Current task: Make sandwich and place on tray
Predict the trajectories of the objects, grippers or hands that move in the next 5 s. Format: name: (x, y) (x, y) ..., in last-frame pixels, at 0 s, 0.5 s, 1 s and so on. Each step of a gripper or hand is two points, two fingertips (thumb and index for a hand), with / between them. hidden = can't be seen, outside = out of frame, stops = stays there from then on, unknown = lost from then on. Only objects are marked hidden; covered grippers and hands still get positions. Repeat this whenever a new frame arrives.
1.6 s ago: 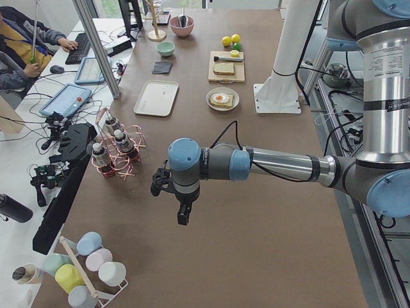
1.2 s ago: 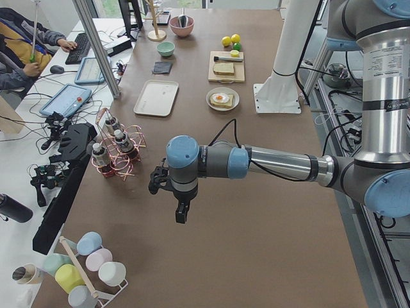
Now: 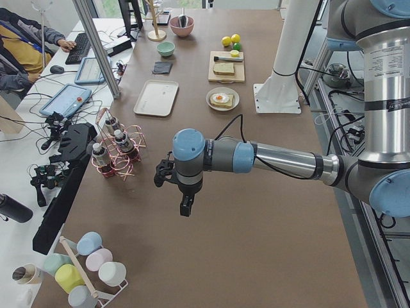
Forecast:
hand on the left: (40, 74)/(42, 77) (33, 72)/(35, 75) (25, 70)/(28, 74) (17, 68)/(21, 72) (16, 71)/(20, 76) (14, 74)/(18, 79) stops
robot's left gripper: (187, 212)/(194, 191) (185, 208)/(193, 187) (183, 207)/(191, 186) (182, 206)/(190, 185) (180, 205)/(188, 184) stops
robot's right gripper: (211, 10)/(210, 6) (208, 20)/(207, 16) (208, 35)/(209, 32) (214, 51)/(215, 47) (220, 63)/(221, 59) (223, 65)/(224, 61) (223, 67)/(223, 63) (223, 68)/(224, 64) (223, 68)/(224, 65) stops

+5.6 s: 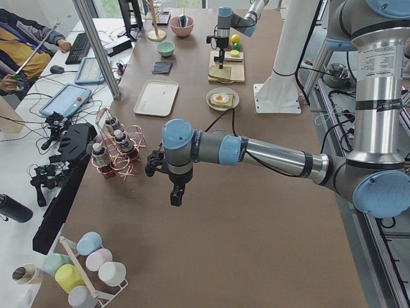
plain bread slice: (220, 73) (220, 82) (221, 89) (223, 92) (224, 94) (224, 96) (222, 97) stops
hand on the left: (13, 76)/(17, 81) (14, 75)/(18, 81) (14, 75)/(18, 81) (13, 76)/(17, 82) (12, 77)/(17, 83) (11, 78)/(16, 84) (10, 79)/(16, 85) (11, 77)/(16, 83) (13, 81)/(18, 87) (16, 85)/(20, 91) (15, 86)/(20, 91)
robot's right gripper: (221, 70)/(221, 70) (222, 77)/(222, 77) (222, 87)/(222, 86) (225, 91)/(225, 91) (226, 93)/(226, 93) (224, 93)/(224, 93) (221, 95)/(221, 95) (221, 94)/(221, 94) (221, 93)/(221, 93) (220, 93)/(221, 90) (210, 80)/(213, 77)

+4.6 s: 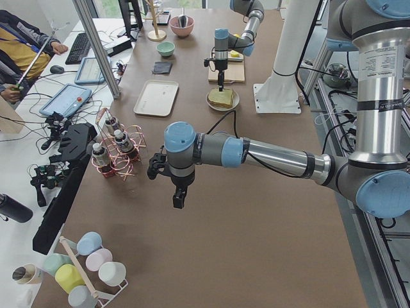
hand on the left: (16, 86)/(20, 92) (15, 86)/(20, 91) (15, 86)/(19, 91) (14, 87)/(19, 92) (14, 88)/(18, 93) (14, 89)/(18, 94) (14, 88)/(18, 94) (13, 86)/(17, 93) (11, 85)/(15, 92) (9, 84)/(13, 90) (8, 82)/(12, 88)
robot's left gripper: (181, 205)/(187, 184) (179, 198)/(184, 176) (174, 187)/(179, 166) (178, 195)/(183, 174) (178, 190)/(184, 171) (181, 159)/(186, 142) (196, 127)/(199, 114) (212, 117)/(214, 106) (216, 117)/(219, 109) (220, 114)/(222, 107) (222, 113)/(223, 107)
robot's right gripper: (219, 92)/(220, 88) (208, 77)/(211, 74) (202, 57)/(203, 54) (202, 37)/(203, 33) (204, 23)/(203, 18) (206, 17)/(204, 12) stops

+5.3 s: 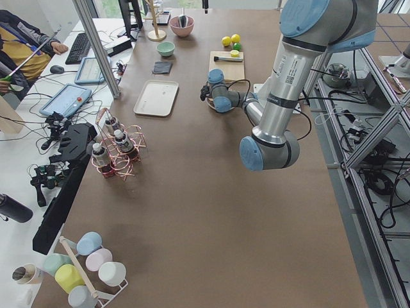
white plate with egg-topped bread: (222, 99) (221, 98) (220, 97) (209, 95) (193, 93) (177, 91) (163, 93) (155, 95) stops
robot's left gripper: (221, 114)/(223, 108) (222, 112)/(222, 111) (219, 109)/(219, 109) (212, 107)/(212, 107) (199, 104)/(199, 104) (176, 102)/(176, 101) (161, 104)/(161, 104) (156, 107)/(156, 107) (157, 107)/(157, 107) (157, 108)/(157, 107) (155, 108)/(156, 101)

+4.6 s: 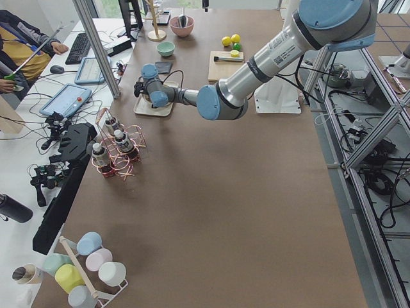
robot's left gripper: (157, 108)/(157, 107) (154, 107)/(155, 99) (158, 110)/(159, 100) (157, 125)/(159, 114) (153, 158)/(160, 146) (168, 198)/(178, 179) (183, 212)/(192, 192) (184, 212)/(193, 191) (187, 212)/(195, 191) (189, 206)/(197, 185) (190, 208)/(197, 186)

